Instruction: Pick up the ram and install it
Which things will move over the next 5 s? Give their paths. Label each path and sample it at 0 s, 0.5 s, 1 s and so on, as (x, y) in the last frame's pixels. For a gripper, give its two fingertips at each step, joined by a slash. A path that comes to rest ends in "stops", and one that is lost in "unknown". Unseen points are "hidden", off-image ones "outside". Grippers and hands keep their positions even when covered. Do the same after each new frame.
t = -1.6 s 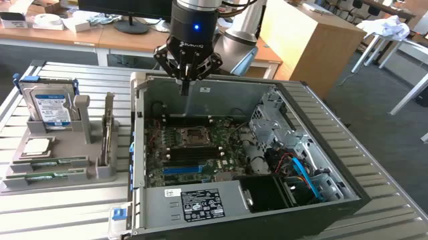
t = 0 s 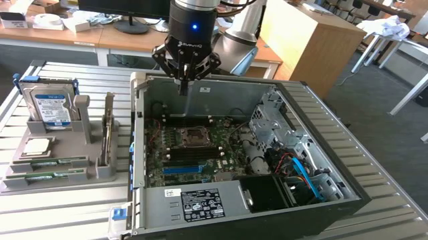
gripper: (183, 93)/(183, 93) (178, 93)/(178, 93) (173, 92)/(173, 92) (167, 92)/(167, 92) (162, 92)/(162, 92) (156, 91)/(156, 91) (151, 91)/(150, 91) (145, 91)/(145, 91) (139, 90)/(139, 90) (133, 90)/(133, 90) (126, 89)/(126, 89)

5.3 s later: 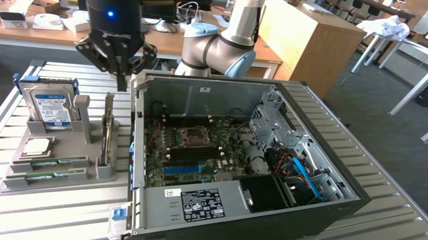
gripper: (123, 89)/(122, 89) (116, 88)/(116, 88) (110, 88)/(110, 88) (104, 87)/(104, 87) (99, 87)/(98, 87) (94, 86)/(94, 86) (90, 86)/(90, 86) (86, 86)/(85, 86) (80, 86)/(80, 86) (74, 85)/(73, 85) (68, 85)/(68, 85)

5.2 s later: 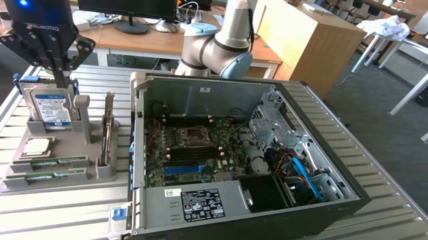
gripper: (65, 85)/(65, 85) (58, 85)/(58, 85) (51, 85)/(51, 85) (44, 86)/(44, 86) stops

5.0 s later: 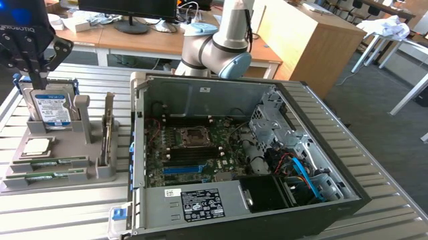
gripper: (42, 87)/(41, 87) (41, 88)/(41, 88) (40, 89)/(40, 89) (39, 91)/(39, 91) (39, 92)/(39, 92) (38, 93)/(38, 93) stops

